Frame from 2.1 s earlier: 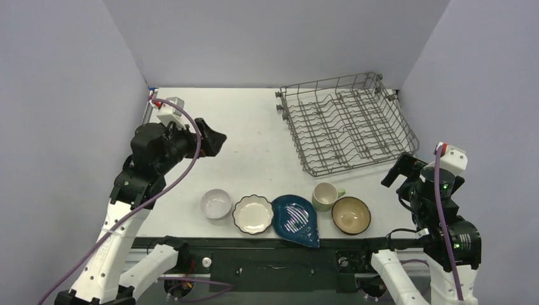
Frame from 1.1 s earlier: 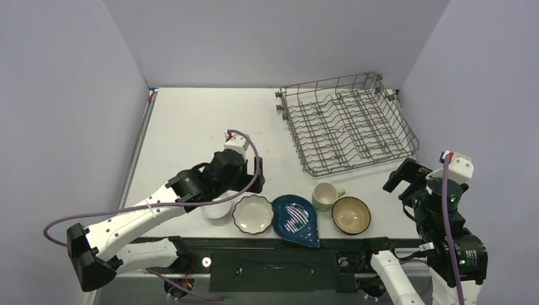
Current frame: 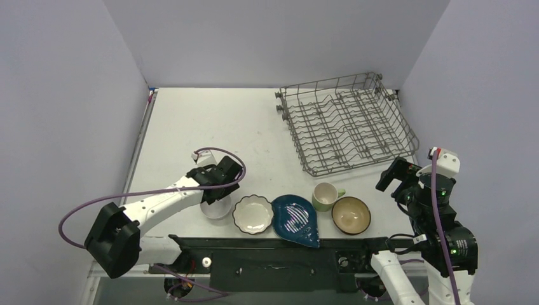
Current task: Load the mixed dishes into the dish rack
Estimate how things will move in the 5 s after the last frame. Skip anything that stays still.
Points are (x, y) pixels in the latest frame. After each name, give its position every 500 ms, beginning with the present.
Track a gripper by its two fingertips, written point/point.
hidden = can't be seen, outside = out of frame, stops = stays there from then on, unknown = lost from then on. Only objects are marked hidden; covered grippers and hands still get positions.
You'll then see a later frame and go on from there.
small white bowl: (216, 205) (216, 205) (216, 205) (216, 205) (213, 200) (230, 180) (285, 146) (301, 138) (306, 128) (309, 124) (315, 118)
robot's left gripper: (215, 195)/(230, 186) (223, 195)/(232, 189) (224, 194)/(229, 191) (224, 195)/(227, 193) (224, 190)/(226, 189) (234, 168)/(235, 167) (289, 133)/(289, 132) (303, 121)/(303, 120) (305, 113)/(305, 112) (306, 112)/(306, 111) (313, 106)/(313, 105)
robot's right gripper: (383, 173)/(416, 185) (383, 173)/(415, 186) (382, 173)/(414, 186) (380, 173)/(411, 185) (375, 175)/(406, 185) (364, 171)/(393, 178) (290, 166)/(318, 155) (298, 139)/(326, 133) (298, 133)/(323, 128) (300, 128)/(325, 123) (307, 120)/(329, 117)

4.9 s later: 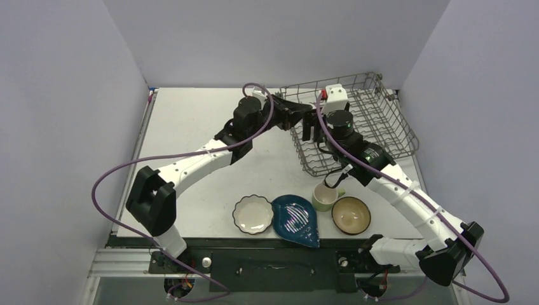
small white bowl: (314, 119) (319, 116) (319, 115) (320, 115) (327, 108) hidden hidden (323, 103) (318, 105) (310, 107) (309, 108)
robot's left gripper: (311, 108)/(311, 107) (315, 108)/(316, 106) (316, 108)/(316, 106) (317, 108)/(318, 105) (311, 112)/(315, 93) (233, 107)/(243, 89) (205, 146)/(225, 142) (203, 160)/(225, 157) (206, 165)/(226, 162) stops
robot's right gripper: (305, 122)/(328, 118) (308, 121)/(330, 116) (307, 120)/(325, 116) (310, 120)/(326, 116) (318, 113)/(335, 112) (324, 98)/(339, 98) (321, 91)/(334, 85) (317, 105)/(327, 97) (310, 106)/(319, 98) (303, 108)/(312, 99) (303, 109)/(312, 100)

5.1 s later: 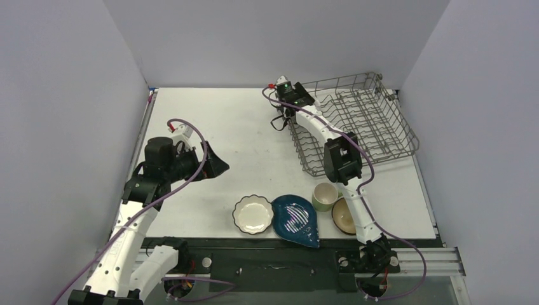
white scalloped bowl: (253, 214) (253, 214) (253, 214) (253, 214) (253, 214) (254, 212) (254, 207) (250, 196) (273, 166) (290, 148) (296, 147)
robot's left gripper: (208, 169)/(228, 166) (209, 169)/(229, 166) (209, 170)/(229, 167) (215, 183)/(235, 178) (226, 200)/(247, 200) (232, 206)/(240, 207) (241, 205)/(242, 204) (228, 196)/(230, 196) (260, 168)/(261, 168) (280, 147)/(281, 147) (284, 146)/(285, 146)
robot's right gripper: (303, 108)/(312, 100) (299, 109)/(312, 99) (299, 94)/(316, 87) (314, 100)/(334, 97) (324, 137)/(346, 139) (331, 144)/(352, 147) (330, 147)/(351, 149) (313, 155)/(334, 156) (294, 145)/(309, 149) (296, 142)/(308, 148) (302, 143)/(312, 148)

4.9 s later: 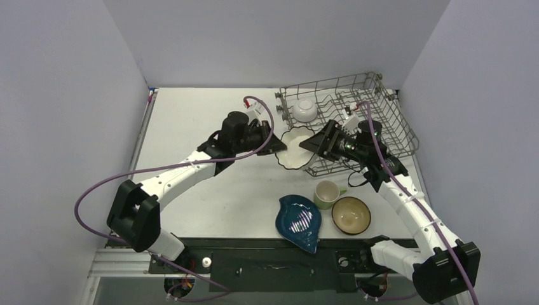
white scalloped bowl: (296, 147) (296, 147) (306, 142) (320, 136) (344, 126) (344, 117) (327, 115) (320, 120) (316, 124) stops
robot's left gripper: (285, 146)/(286, 146) (285, 145)/(286, 145) (285, 140)/(291, 139) (282, 133)/(295, 129) (249, 133)/(269, 133) (226, 158)/(247, 158) (224, 164)/(245, 165) (224, 168)/(245, 169) stops
robot's right gripper: (301, 144)/(309, 148) (306, 145)/(311, 148) (309, 143)/(315, 147) (328, 134)/(334, 141) (350, 121)/(360, 126) (339, 105)/(351, 105) (321, 113)/(331, 108) (317, 115)/(326, 110) (314, 118)/(322, 113) (311, 121)/(318, 115) (306, 125)/(316, 117)

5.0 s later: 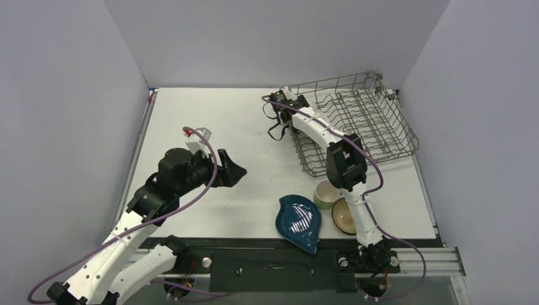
blue leaf-shaped plate: (299, 222) (299, 222) (299, 222) (299, 222) (299, 222) (299, 222) (299, 222) (299, 223) (298, 223) (283, 215) (265, 208)
robot's left gripper: (224, 168)/(245, 170) (224, 170)/(245, 172) (223, 170)/(245, 172) (225, 171)/(246, 173) (256, 186)/(278, 188) (276, 193)/(298, 197) (271, 213)/(282, 214) (278, 213)/(285, 213) (284, 208)/(285, 208) (266, 201)/(267, 201) (249, 193)/(250, 193)
robot's right gripper: (306, 125)/(316, 117) (303, 124)/(315, 116) (305, 123)/(317, 116) (317, 126)/(332, 123) (335, 141)/(353, 144) (355, 151)/(373, 157) (355, 159)/(372, 164) (355, 161)/(372, 166) (353, 162)/(371, 167) (351, 162)/(368, 167) (333, 167)/(350, 168)

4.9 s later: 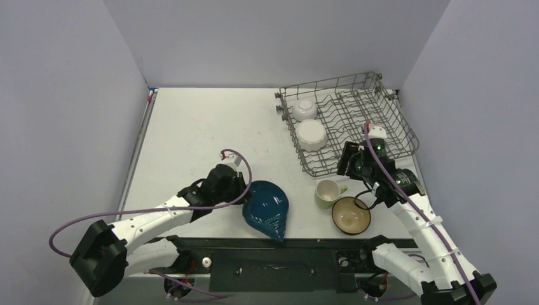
blue leaf-shaped plate: (266, 209) (260, 201) (267, 199) (269, 197) (269, 195) (271, 194) (305, 163) (340, 147) (365, 137) hidden hidden
robot's left gripper: (250, 195)/(251, 195) (246, 185)/(247, 185) (255, 180)/(256, 180) (258, 177)/(258, 177) (258, 175)/(259, 175) (252, 166)/(263, 167) (234, 155)/(253, 155) (231, 159)/(250, 159) (233, 166)/(251, 167) (236, 169)/(253, 172) (240, 175)/(256, 177)
robot's right gripper: (339, 165)/(356, 167) (304, 174)/(317, 171) (279, 178)/(289, 175) (275, 182)/(283, 180) (279, 183)/(283, 183) (282, 184)/(285, 185) (312, 165)/(316, 167) (362, 144)/(365, 147) (388, 126)/(391, 128) (385, 114)/(389, 111) (374, 129)/(375, 125)

